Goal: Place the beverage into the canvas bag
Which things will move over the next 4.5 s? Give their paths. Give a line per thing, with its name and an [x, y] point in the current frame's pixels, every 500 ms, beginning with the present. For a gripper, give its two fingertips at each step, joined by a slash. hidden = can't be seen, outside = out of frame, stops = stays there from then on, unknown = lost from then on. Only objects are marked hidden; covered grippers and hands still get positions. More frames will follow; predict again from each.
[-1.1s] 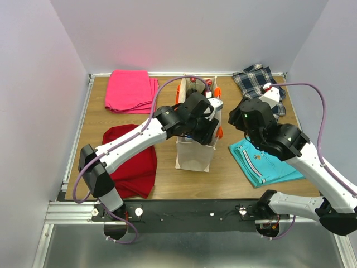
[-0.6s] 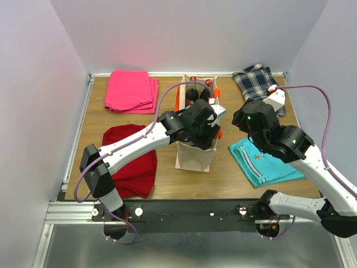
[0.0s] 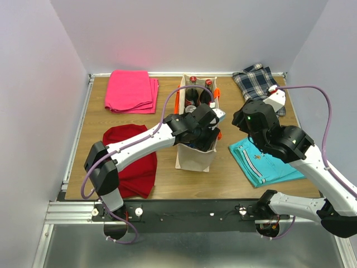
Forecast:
robot's left gripper: [199, 141]/[208, 148] [200, 142]/[208, 149] [199, 142]/[208, 149] [199, 142]/[208, 149] [197, 138]/[208, 147] [198, 133]/[210, 142] [197, 122]/[211, 132] [181, 109]/[200, 120] [162, 110]/[183, 120] [151, 108]/[173, 115]
robot's right gripper: [234, 113]/[247, 119] [234, 113]/[246, 119] [232, 113]/[245, 119] [232, 113]/[245, 119] [232, 113]/[245, 119] [233, 113]/[246, 118] [236, 112]/[249, 117] [235, 108]/[251, 112] stops

